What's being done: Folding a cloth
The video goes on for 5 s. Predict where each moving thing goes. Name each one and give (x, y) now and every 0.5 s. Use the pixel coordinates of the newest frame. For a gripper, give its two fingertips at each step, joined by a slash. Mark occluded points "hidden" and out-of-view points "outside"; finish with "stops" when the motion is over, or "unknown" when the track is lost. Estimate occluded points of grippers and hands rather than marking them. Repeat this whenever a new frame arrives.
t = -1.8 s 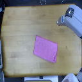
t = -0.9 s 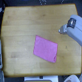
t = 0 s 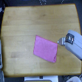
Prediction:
pink cloth: (45, 49) (45, 49) (45, 49) (45, 49) (46, 49) (48, 49) (49, 49) (47, 50) (45, 50) (43, 49) (41, 48)
robot gripper: (58, 42)/(60, 44) (55, 45)/(58, 47) (52, 46)/(54, 48) (49, 47)/(52, 49) (51, 48)/(52, 49) (53, 49)/(54, 49) (53, 48)/(54, 49) (52, 48)/(52, 49) (49, 48)/(49, 48) (45, 46)/(46, 46) (42, 45)/(42, 45)

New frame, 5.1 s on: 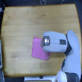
pink cloth: (41, 48) (39, 48) (37, 47) (36, 47) (36, 48) (36, 48) (36, 48) (35, 48) stops
robot gripper: (41, 44)/(42, 45) (38, 43)/(38, 44) (34, 42)/(35, 42) (32, 42)/(32, 42) (31, 44)/(31, 44) (30, 44)/(30, 44) (30, 44)/(30, 44) (28, 44)/(31, 44) (27, 42)/(31, 43) (26, 39)/(31, 41) (28, 35)/(33, 37)

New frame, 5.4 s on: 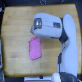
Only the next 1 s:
robot gripper: (30, 31)/(35, 34) (38, 29)/(41, 32) (42, 27)/(45, 31)

